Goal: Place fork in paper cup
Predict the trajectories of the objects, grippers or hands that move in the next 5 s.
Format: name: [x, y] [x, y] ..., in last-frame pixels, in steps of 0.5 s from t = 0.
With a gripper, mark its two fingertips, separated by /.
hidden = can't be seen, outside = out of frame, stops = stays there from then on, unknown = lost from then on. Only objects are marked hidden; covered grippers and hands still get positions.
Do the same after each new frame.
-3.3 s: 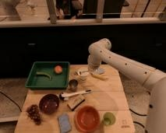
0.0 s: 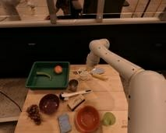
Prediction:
white plastic fork: [82, 72] [82, 71] [82, 71] [82, 71] [82, 71] [84, 72] [91, 76] [100, 78] stops
robot's right gripper: [86, 72]/[86, 71] [87, 72]/[86, 71] [86, 72]/[86, 71] [87, 72]/[86, 71] [88, 76]/[85, 68] [90, 78]/[84, 65] stops

